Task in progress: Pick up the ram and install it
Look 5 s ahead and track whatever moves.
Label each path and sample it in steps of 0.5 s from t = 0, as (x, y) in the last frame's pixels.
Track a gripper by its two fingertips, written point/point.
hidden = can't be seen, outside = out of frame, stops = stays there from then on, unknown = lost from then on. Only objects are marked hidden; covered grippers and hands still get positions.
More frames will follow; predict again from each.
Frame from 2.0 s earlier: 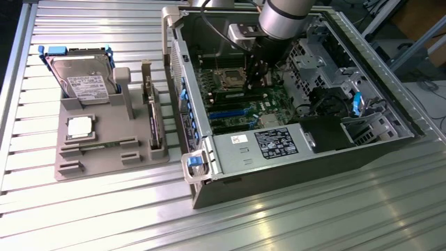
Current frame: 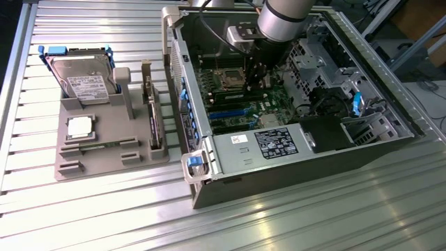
gripper: (246, 86)/(247, 87) (248, 81)/(249, 83) (253, 83)/(253, 83) (266, 83)/(266, 83) (277, 82)/(277, 83) (283, 81)/(283, 81) (290, 71)/(290, 71) (291, 70)/(291, 70) (296, 70)/(296, 71) (295, 71)/(295, 71) (281, 74)/(281, 74)

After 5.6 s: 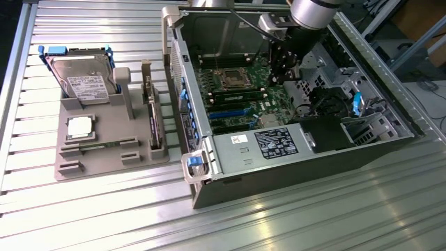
gripper: (273, 78)/(273, 78) (270, 79)/(270, 80) (267, 83)/(267, 83) (265, 85)/(266, 85) (265, 86)/(265, 86) (266, 83)/(266, 83) (252, 84)/(252, 84) (236, 86)/(236, 86) (227, 88)/(227, 88) stops

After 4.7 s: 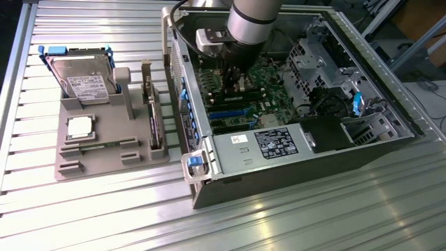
gripper: (225, 90)/(225, 90) (225, 91)/(225, 91) (226, 88)/(226, 89) (236, 86)/(236, 87) (253, 85)/(253, 85) (272, 83)/(272, 83) (280, 78)/(280, 78) (288, 71)/(288, 71) stops

